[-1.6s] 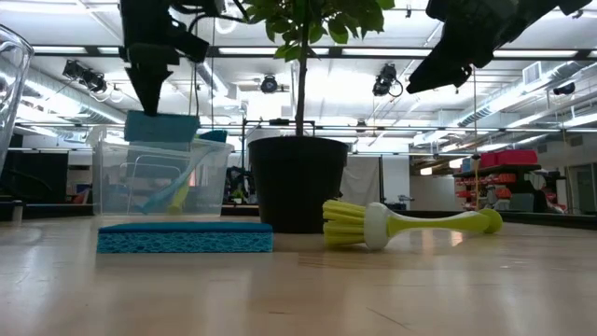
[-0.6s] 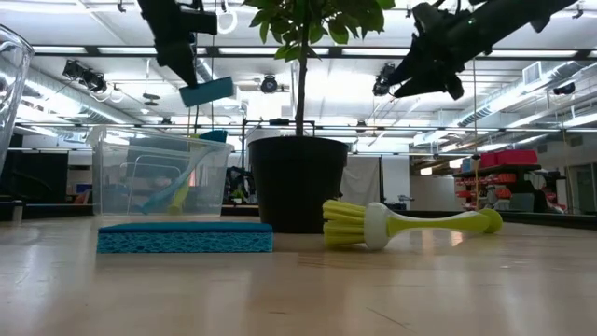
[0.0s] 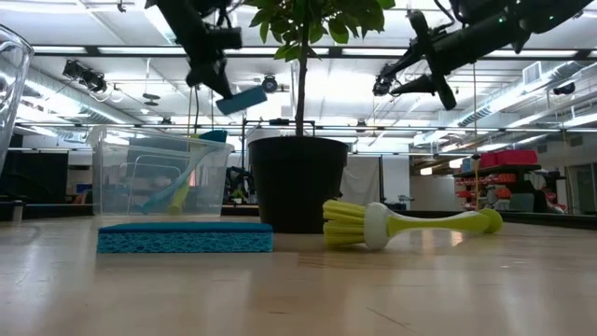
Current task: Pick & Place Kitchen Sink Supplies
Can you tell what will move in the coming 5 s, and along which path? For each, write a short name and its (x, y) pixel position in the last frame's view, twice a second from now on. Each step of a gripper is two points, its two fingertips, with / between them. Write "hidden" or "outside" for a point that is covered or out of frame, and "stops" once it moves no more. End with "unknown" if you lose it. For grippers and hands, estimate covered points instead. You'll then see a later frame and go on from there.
blue sponge: (242, 100) (256, 100) (270, 102) (286, 112) (290, 113) (294, 109) (299, 105) (300, 105) (300, 104) (303, 99) (335, 86)
robot's left gripper: (230, 98)/(230, 98) (247, 108)/(247, 108) (259, 101)/(259, 101) (274, 112)/(274, 112) (277, 113)/(277, 113) (282, 110)/(282, 110) (284, 108)/(284, 108) (288, 103)/(288, 103) (287, 102)/(287, 102) (286, 84)/(285, 97) (257, 77)/(258, 89)
robot's right gripper: (383, 76)/(390, 91) (369, 77)/(377, 102) (342, 76)/(346, 104) (332, 84)/(339, 109) (316, 104)/(323, 130) (295, 93)/(303, 119) (294, 95)/(301, 118) (297, 104)/(298, 108) (296, 102)/(297, 103) (297, 99)/(297, 99) (319, 83)/(319, 83)

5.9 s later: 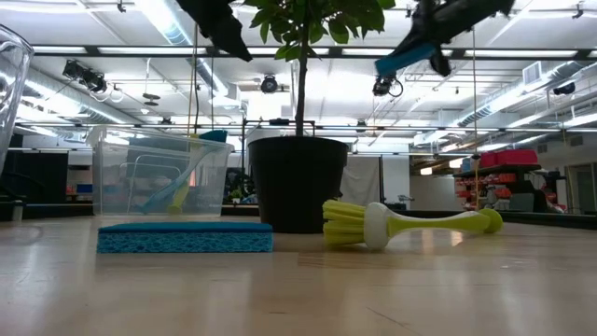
blue sponge: (406, 58) (479, 46) (514, 18) hidden hidden hidden hidden hidden hidden hidden hidden
robot's left gripper: (246, 54)/(251, 60) (223, 41)/(229, 37) (217, 24)/(222, 16) (217, 24)/(222, 16) (217, 24)/(222, 16) (217, 24)/(222, 16) (218, 23)/(222, 15) (218, 23)/(222, 15) (218, 23)/(222, 15) (218, 23)/(222, 15) (224, 26)/(229, 17)
robot's right gripper: (389, 57)/(389, 57) (456, 48)/(456, 48) (488, 25)/(488, 25) (494, 10)/(494, 11) outside outside outside outside outside outside outside/(584, 20)

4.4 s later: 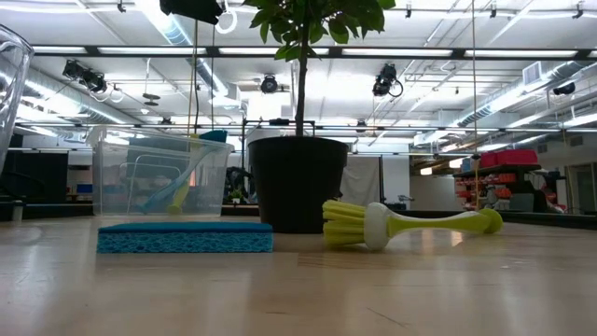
robot's left gripper: (218, 23)/(222, 15) (223, 22)/(228, 14) (225, 44)/(231, 36) (227, 54)/(235, 47) (228, 56)/(237, 50) (221, 61)/(232, 56) (209, 76)/(219, 72) (217, 90)/(226, 86) (222, 86)/(231, 82) stops
robot's right gripper: outside outside (504, 37)/(501, 64) (457, 83)/(457, 94) (409, 119)/(413, 130) (382, 147)/(387, 156) (368, 147)/(374, 158) (365, 145)/(375, 158) (359, 160)/(367, 171) (354, 163)/(364, 169) (346, 188)/(360, 197)

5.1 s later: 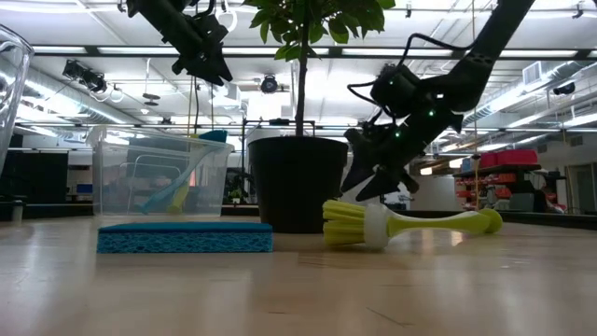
blue sponge: hidden hidden hidden hidden hidden hidden hidden hidden (326, 185) (378, 149) (450, 100)
robot's left gripper: (223, 85)/(232, 81) (223, 85)/(232, 81) (223, 85)/(232, 81) (225, 85)/(233, 80) (225, 85)/(232, 80) (225, 85)/(232, 80) (225, 85)/(232, 80) (225, 85)/(233, 80) (225, 84)/(233, 80) (232, 75)/(239, 70) (233, 74)/(240, 69)
robot's right gripper: (343, 190)/(357, 199) (340, 192)/(349, 195) (342, 188)/(350, 192) (340, 190)/(346, 194) (331, 199)/(338, 202) (338, 207)/(346, 210) (340, 217)/(347, 220) (341, 217)/(341, 217) (342, 185)/(342, 185) (383, 154)/(383, 154) (428, 124)/(428, 124)

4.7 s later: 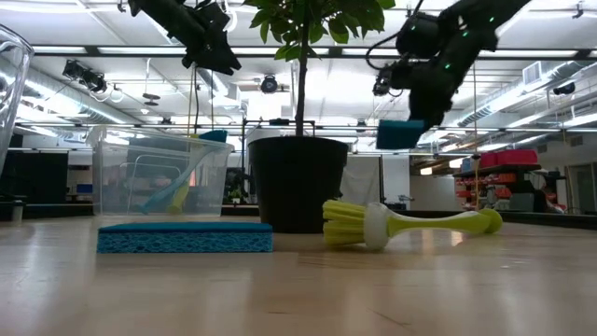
blue sponge: (399, 134) (485, 77) (570, 19) hidden hidden hidden hidden hidden hidden hidden hidden
robot's left gripper: (233, 74)/(240, 69) (233, 74)/(240, 69) (233, 74)/(240, 69) (233, 74)/(240, 69) (233, 74)/(240, 69) (233, 74)/(240, 69) (246, 61)/(249, 52) (258, 50)/(261, 39) (222, 62)/(223, 51) (203, 62)/(202, 47) (170, 58)/(162, 38)
robot's right gripper: (404, 144)/(404, 144) (450, 103)/(450, 103) (563, 41)/(563, 41) outside outside outside outside outside (493, 138)/(480, 138) (435, 131)/(431, 133) (429, 134)/(428, 136)

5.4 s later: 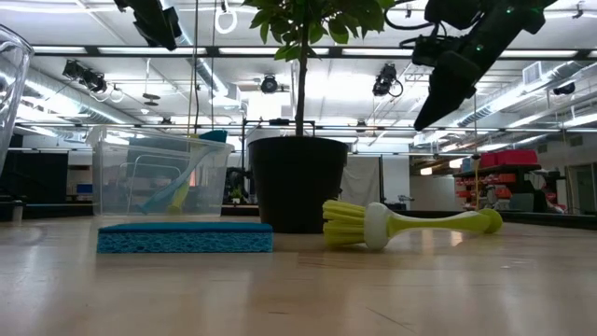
blue scrub sponge: (185, 238) (185, 238) (185, 238) (185, 238) (185, 238) (185, 238) (185, 238) (178, 239) (169, 241) (185, 220) (143, 176)
robot's left gripper: (172, 49)/(161, 29) (167, 63)/(150, 42) (155, 85)/(134, 66) (155, 115)/(137, 92) (185, 117)/(171, 92) (194, 167)/(179, 146) (190, 212)/(179, 197) (175, 239)/(161, 228) (160, 236)/(155, 231) (181, 205)/(180, 204) (149, 155)/(149, 155)
robot's right gripper: (418, 127)/(419, 130) (413, 124)/(414, 127) (412, 123)/(413, 126) (411, 122)/(413, 126) (405, 117)/(407, 121) (401, 114)/(404, 118) (401, 114)/(403, 118) (401, 114)/(403, 118) (401, 114)/(403, 118) stops

